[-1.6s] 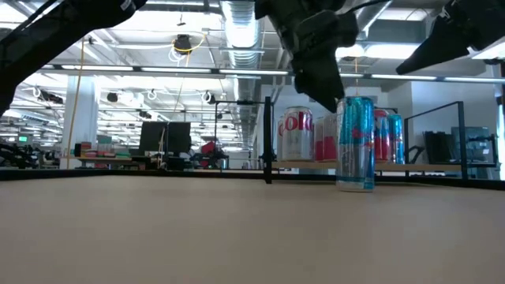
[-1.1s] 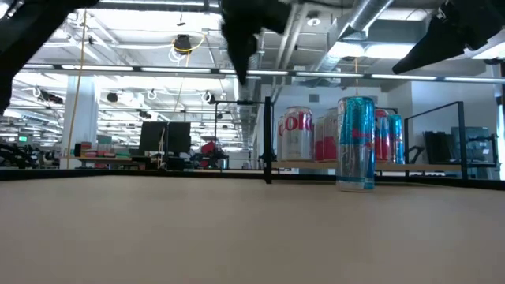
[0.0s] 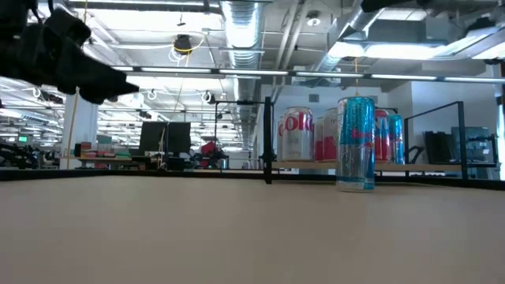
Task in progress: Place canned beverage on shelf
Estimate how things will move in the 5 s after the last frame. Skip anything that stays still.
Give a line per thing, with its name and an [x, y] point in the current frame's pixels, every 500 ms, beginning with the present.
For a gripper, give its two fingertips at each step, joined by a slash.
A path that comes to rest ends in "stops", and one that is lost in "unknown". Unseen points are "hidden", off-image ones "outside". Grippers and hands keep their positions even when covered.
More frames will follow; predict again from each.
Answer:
blue and silver Red Bull can: [356, 144] [356, 144] [356, 144] [356, 144] [359, 144] [360, 144] [360, 144] [363, 139] [366, 132] [369, 125] [402, 95]
robot's left gripper: [138, 84]/[126, 74] [135, 98]/[124, 89] stops
robot's right gripper: [363, 18]/[363, 20] [352, 33]/[354, 43] [350, 74]/[350, 78] [358, 103]/[355, 103] [354, 108]/[350, 115] [356, 83]/[351, 96] [358, 106]/[352, 113] [359, 109]/[354, 117] [359, 115]/[355, 120] [360, 108]/[356, 113] [408, 67]/[402, 73]

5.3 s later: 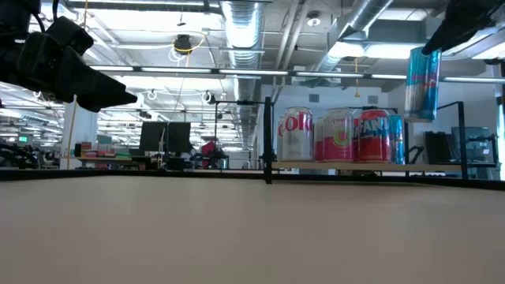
blue and silver Red Bull can: [422, 84] [422, 108] [421, 116] [420, 124] [419, 131] stops
robot's right gripper: [424, 63]/[424, 67] [421, 87]/[424, 86] [413, 109]/[417, 108] [412, 112]/[417, 113] [412, 112]/[417, 113] [410, 110]/[416, 111] [400, 68]/[404, 82] [421, 95]/[423, 97] [419, 116]/[419, 116] [426, 119]/[426, 119] [426, 126]/[426, 126]

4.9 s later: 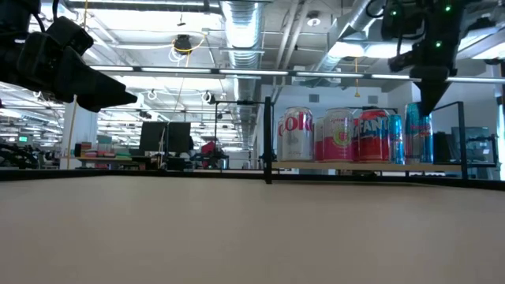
robot's right gripper: [427, 125]/[427, 124] [427, 128]/[427, 128] [428, 129]/[428, 128] [434, 141]/[434, 141] [431, 137]/[431, 137] [430, 136]/[430, 136] [429, 140]/[429, 140] stops

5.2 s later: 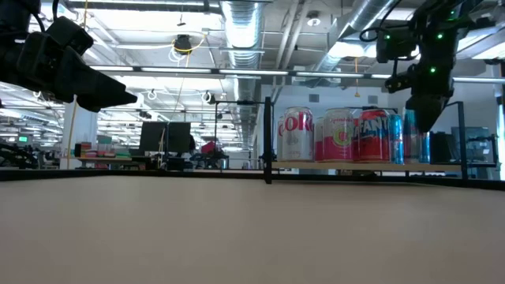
robot's right gripper: [429, 140]/[429, 140] [426, 141]/[426, 140] [428, 139]/[428, 139] [418, 140]/[418, 139] [417, 137]/[417, 137] [386, 100]/[386, 100] [395, 52]/[394, 53] [388, 92]/[387, 93] [398, 124]/[397, 124] [402, 128]/[401, 129] [402, 129]/[401, 129]

